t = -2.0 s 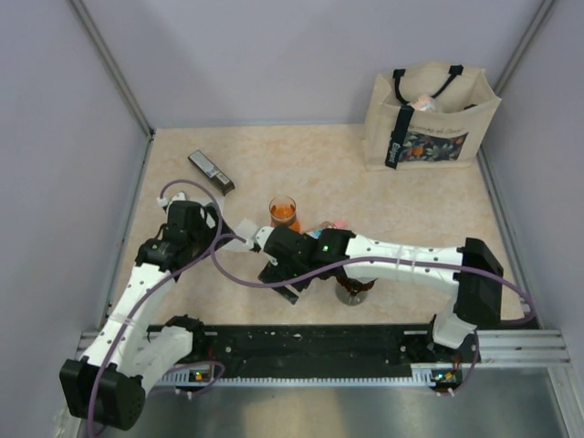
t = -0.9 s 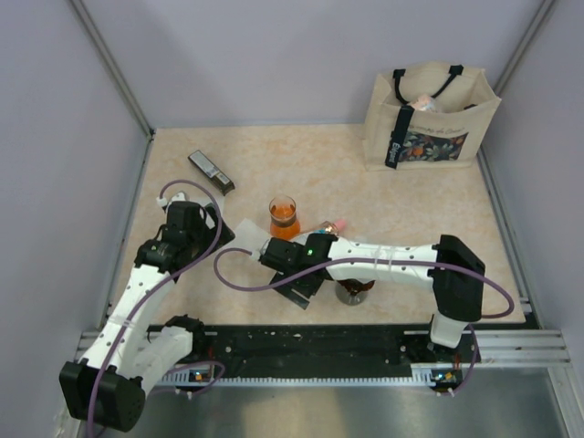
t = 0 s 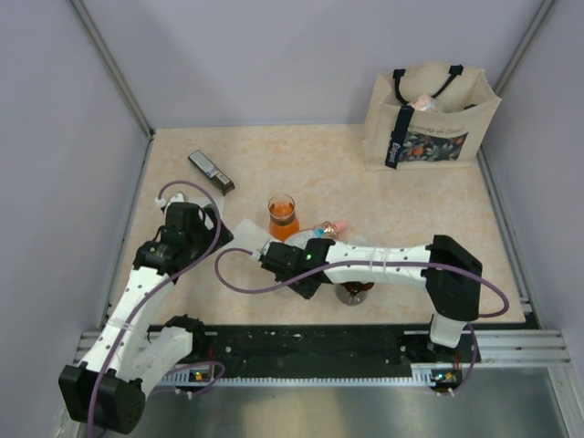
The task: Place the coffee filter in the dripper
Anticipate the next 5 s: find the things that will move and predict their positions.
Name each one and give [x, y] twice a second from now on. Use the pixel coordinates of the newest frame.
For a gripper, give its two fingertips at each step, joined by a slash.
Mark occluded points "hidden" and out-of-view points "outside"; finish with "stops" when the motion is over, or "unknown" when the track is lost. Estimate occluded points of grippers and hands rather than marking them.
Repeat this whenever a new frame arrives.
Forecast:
clear glass dripper: [291, 281] [288, 268] [270, 224] [279, 185] [281, 192] stops
robot's left gripper: [203, 252]/[230, 234] [203, 252]/[230, 234] [195, 249]/[220, 229] [188, 250]/[213, 228] [189, 252]/[214, 230] [190, 252]/[215, 231] [190, 252]/[215, 230] [191, 252]/[216, 231] [194, 253]/[218, 231] [203, 253]/[228, 233] [220, 247]/[243, 230]
robot's right gripper: [307, 290]/[309, 286] [305, 281]/[306, 280] [301, 240]/[303, 239] [298, 202]/[299, 201] [299, 211]/[300, 210] [299, 211]/[302, 209] [296, 213]/[304, 206] [289, 215]/[314, 194] [303, 217]/[332, 194] [307, 215]/[337, 195] [328, 216]/[360, 199]

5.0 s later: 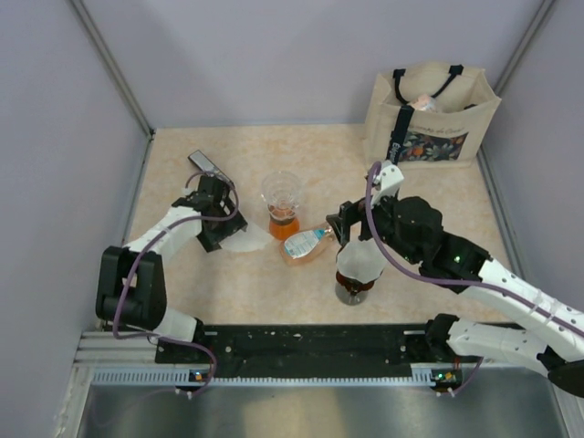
robot's left gripper: [221, 246]/[243, 230] [222, 248]/[243, 235] [229, 242]/[238, 236] [231, 241]/[231, 240] [224, 223]/[225, 222] [231, 228]/[232, 227] [228, 237]/[229, 236] stops
robot's right gripper: [328, 215]/[361, 199] [333, 212]/[367, 197] [337, 210]/[371, 196] [335, 216]/[368, 200] [309, 244]/[328, 216] [249, 264]/[263, 233] [236, 255]/[251, 228] [238, 246]/[251, 226] [239, 246]/[250, 228] [246, 250]/[258, 231] [242, 245]/[253, 227]

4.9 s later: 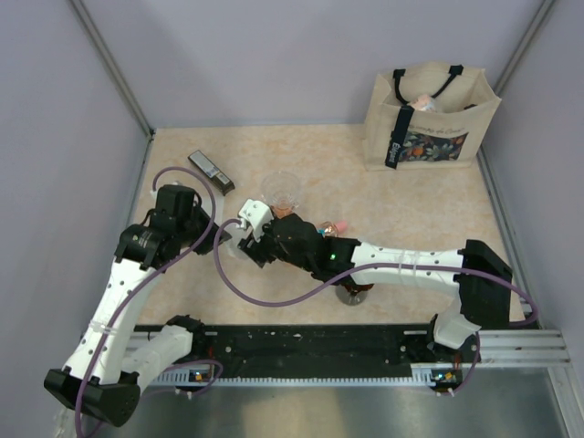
white paper coffee filter: [239, 243] [239, 241] [238, 240] [231, 215] [224, 206] [221, 208] [217, 218] [215, 214] [214, 214] [219, 219] [222, 223]
robot's left gripper: [228, 236]/[229, 236] [227, 237]/[228, 235] [214, 246]/[238, 225] [194, 233]/[217, 220] [219, 220]/[233, 213] [219, 214]/[219, 214] [213, 222]/[213, 222] [213, 226]/[213, 226] [215, 228]/[215, 228] [217, 229]/[217, 229] [215, 236]/[215, 236]
robot's right gripper: [242, 245]/[254, 227] [244, 239]/[247, 234] [248, 239]/[248, 238] [252, 218]/[253, 217] [243, 214]/[244, 214] [241, 212]/[241, 212] [233, 219]/[243, 213] [223, 232]/[241, 216] [220, 231]/[240, 215] [230, 218]/[240, 211] [236, 219]/[237, 218]

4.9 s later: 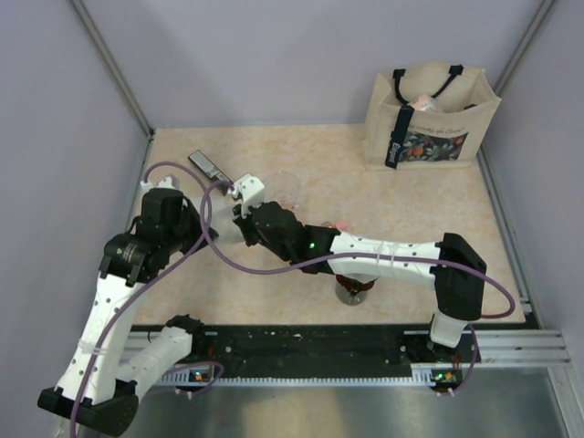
white paper coffee filter: [222, 222] [224, 229] [232, 218] [272, 176] [282, 173] [279, 181] [279, 184] [279, 187] stops
robot's left gripper: [215, 234]/[215, 234] [216, 243]/[216, 243] [210, 248]/[238, 236] [212, 228]/[239, 219] [218, 229]/[245, 218] [215, 230]/[243, 218] stops
robot's right gripper: [235, 219]/[237, 217] [240, 224]/[241, 223] [246, 224]/[247, 224] [290, 168]/[291, 168] [294, 176]/[294, 175] [287, 186]/[293, 182] [284, 170]/[295, 163] [279, 173]/[284, 170] [278, 187]/[282, 184] [275, 193]/[278, 190] [277, 198]/[281, 195]

